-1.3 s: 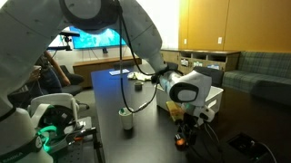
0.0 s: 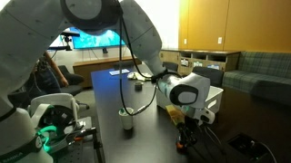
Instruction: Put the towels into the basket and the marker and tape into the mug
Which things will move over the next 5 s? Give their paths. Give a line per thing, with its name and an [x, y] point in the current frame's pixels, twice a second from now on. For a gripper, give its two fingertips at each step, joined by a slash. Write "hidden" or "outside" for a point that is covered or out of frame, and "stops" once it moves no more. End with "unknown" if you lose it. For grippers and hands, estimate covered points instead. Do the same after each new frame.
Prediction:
orange and black tape roll: [181, 144] [174, 140] [157, 130] [146, 121] [135, 112] [130, 109] [129, 109] [128, 110] [127, 111] [127, 111] hidden
gripper: [185, 150]/[182, 144] [178, 146]/[175, 141] [161, 136]/[158, 131] [143, 119]/[142, 116] [135, 111]/[133, 109] [133, 113]/[131, 111] [133, 114]/[131, 112] [133, 113]/[131, 111] [132, 113]/[128, 110] [132, 110]/[127, 107] [131, 109]/[126, 105]

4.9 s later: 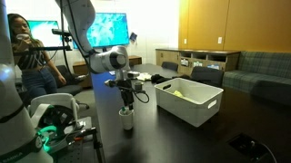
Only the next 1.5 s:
gripper: [132, 109]/[127, 106] [129, 111]/[124, 106] [122, 110]/[115, 105] [115, 96]/[105, 92]

